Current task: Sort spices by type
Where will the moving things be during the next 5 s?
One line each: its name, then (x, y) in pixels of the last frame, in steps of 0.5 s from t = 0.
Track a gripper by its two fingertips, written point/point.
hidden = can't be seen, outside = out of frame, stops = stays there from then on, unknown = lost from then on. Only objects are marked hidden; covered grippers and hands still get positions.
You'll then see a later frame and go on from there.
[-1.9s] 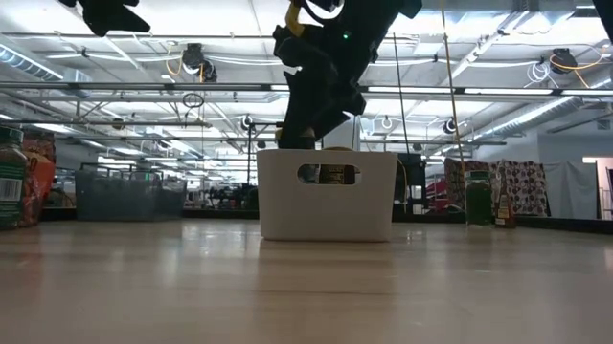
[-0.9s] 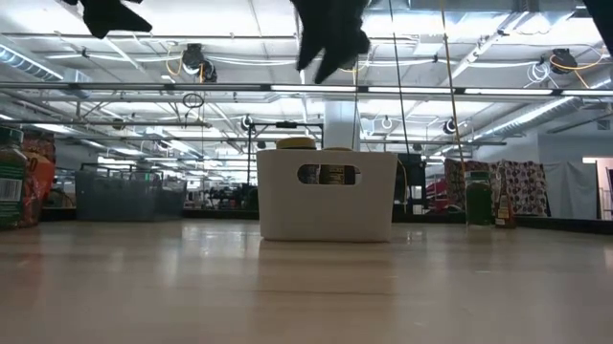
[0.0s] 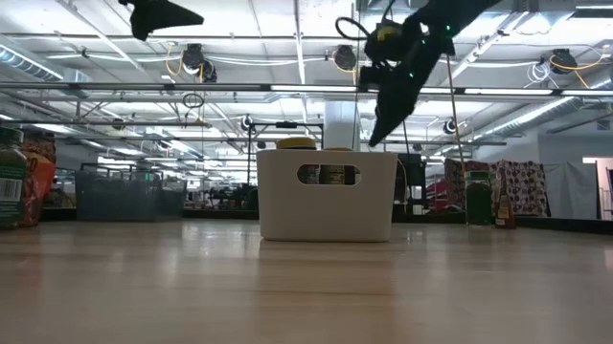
robot's left gripper: (204, 20)/outside (207, 24)/outside (209, 33)/(211, 6) (209, 46)/(212, 18) (209, 45)/(212, 16) (210, 42)/(211, 13) (210, 41)/(210, 11) stops
robot's right gripper: (370, 144)/(369, 146) (361, 149)/(359, 151) (354, 178)/(354, 178) (352, 182)/(353, 181) (358, 176)/(359, 176) (366, 153)/(367, 154) (354, 147)/(362, 152) (347, 177)/(361, 181) (341, 174)/(356, 178) (343, 179)/(357, 182) (345, 183)/(355, 185)

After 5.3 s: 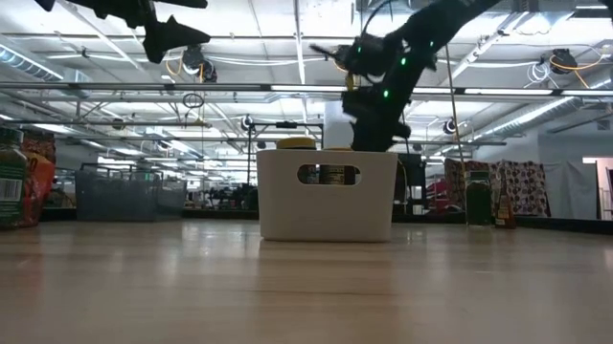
yellow-lidded spice jar: hidden (363, 97) (350, 67) (342, 123) (338, 171) (337, 185) stops
robot's left gripper: (210, 38)/(206, 4) (209, 35)/(204, 1) (208, 28)/outside (205, 18)/outside (205, 19)/outside (206, 21)/outside (207, 24)/outside (208, 25)/outside (208, 29)/outside (206, 36)/outside (202, 57)/(201, 24)
robot's right gripper: (352, 163)/(362, 165) (354, 77)/(361, 89) (336, 38)/(347, 59) (323, 104)/(342, 115) (322, 150)/(340, 153) (318, 159)/(336, 162) (319, 144)/(339, 152) (346, 59)/(362, 74) (330, 94)/(343, 101) (323, 134)/(334, 138) (338, 143)/(350, 148)

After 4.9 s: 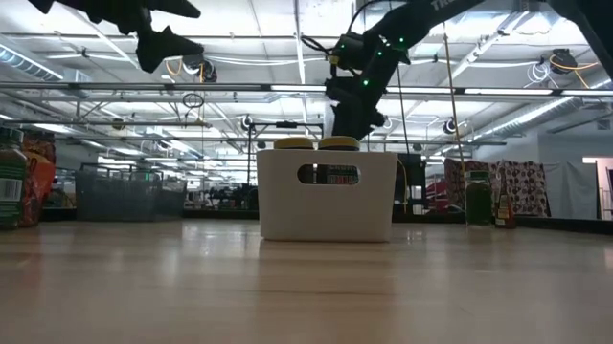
red-orange spice pouch: hidden hidden hidden hidden hidden hidden hidden hidden (280, 128) (217, 103) (172, 128)
robot's left gripper: (203, 51)/(199, 16) (216, 79)/(219, 52) (264, 112)/(277, 93) (295, 143)/(315, 133) (291, 158)/(312, 154) (293, 191)/(314, 189) (294, 190)/(314, 188) (308, 189)/(309, 189) (288, 122)/(288, 121) (215, 87)/(215, 87) (159, 129)/(160, 129)
robot's right gripper: (332, 145)/(343, 148) (372, 134)/(383, 139) (403, 80)/(415, 89) (425, 59)/(437, 69) (432, 58)/(443, 68) (432, 58)/(443, 68) (431, 59)/(441, 68) (431, 59)/(441, 68) (427, 61)/(437, 67) (410, 56)/(421, 64) (404, 53)/(414, 62)

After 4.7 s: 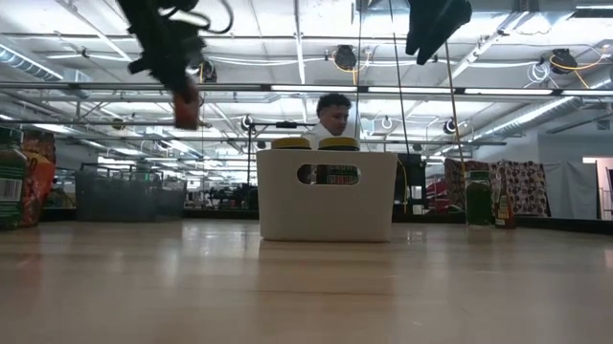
red-orange spice pouch: (187, 104) (163, 144) (160, 169) (166, 182) (167, 187) stops
robot's left gripper: (185, 100)/(185, 100) (151, 146)/(151, 146) (162, 155)/(162, 155) (167, 174)/(167, 174) (162, 182)/(168, 181) (161, 170)/(176, 168) (163, 129)/(178, 120) (175, 51)/(185, 34) (233, 11)/outside (254, 5)/outside (253, 4)/outside
robot's right gripper: (409, 55)/(419, 63) (402, 52)/(413, 61) (401, 52)/(411, 61) (399, 51)/(409, 60) (399, 51)/(409, 60) (399, 51)/(409, 60) (400, 51)/(408, 60) (394, 48)/(403, 58) (439, 36)/(444, 58) (451, 103)/(471, 101) (479, 150)/(506, 145)

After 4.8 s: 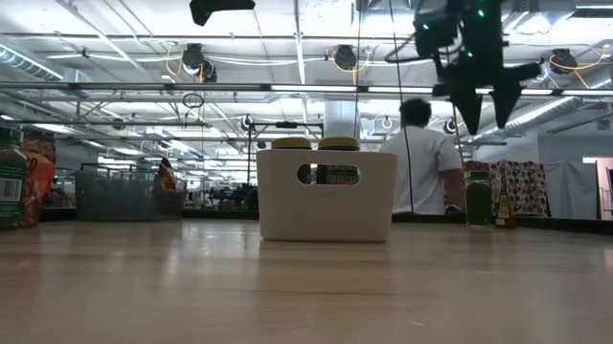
brown spice pouch with white label: (505, 197) (505, 197) (505, 197) (510, 196) (516, 194) (517, 194) (517, 194) (515, 194) (501, 172) (453, 112) (385, 53)
robot's left gripper: (253, 4)/outside (253, 5)/outside (253, 7)/outside (253, 7)/outside (253, 7)/outside (253, 6)/outside (253, 6)/outside (253, 7)/outside (253, 7)/outside outside outside
robot's right gripper: (475, 135)/(500, 128) (485, 170)/(512, 164) (498, 182)/(512, 178) (501, 180)/(502, 180) (496, 145)/(496, 145) (494, 142)/(501, 142) (493, 183)/(515, 180) (517, 212)/(534, 208) (519, 203)/(520, 202) (447, 111)/(447, 111) (388, 67)/(389, 67)

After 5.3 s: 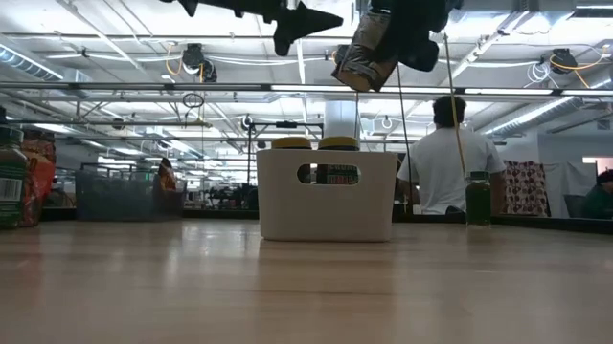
brown spice pouch with white label: (369, 52) (354, 49) (339, 45) (327, 42) (324, 42) (285, 37) (210, 56) (203, 65) (180, 76) (147, 104) (127, 146)
robot's left gripper: (341, 19)/outside (340, 24)/outside (339, 25)/outside (339, 15)/(339, 6) (337, 9)/(337, 9) (290, 10)/(290, 10) (212, 29)/(212, 29) (198, 59)/(198, 59) (202, 44)/(202, 44) (148, 79)/(148, 79) (136, 119)/(136, 119)
robot's right gripper: (374, 64)/(375, 65) (344, 63)/(344, 65) (334, 56)/(334, 57) (329, 51)/(329, 52) (329, 44)/(330, 53) (358, 34)/(361, 59) (361, 40)/(366, 61) (359, 39)/(364, 61) (328, 7)/(333, 32) (322, 9)/(328, 36) (321, 4)/(329, 34)

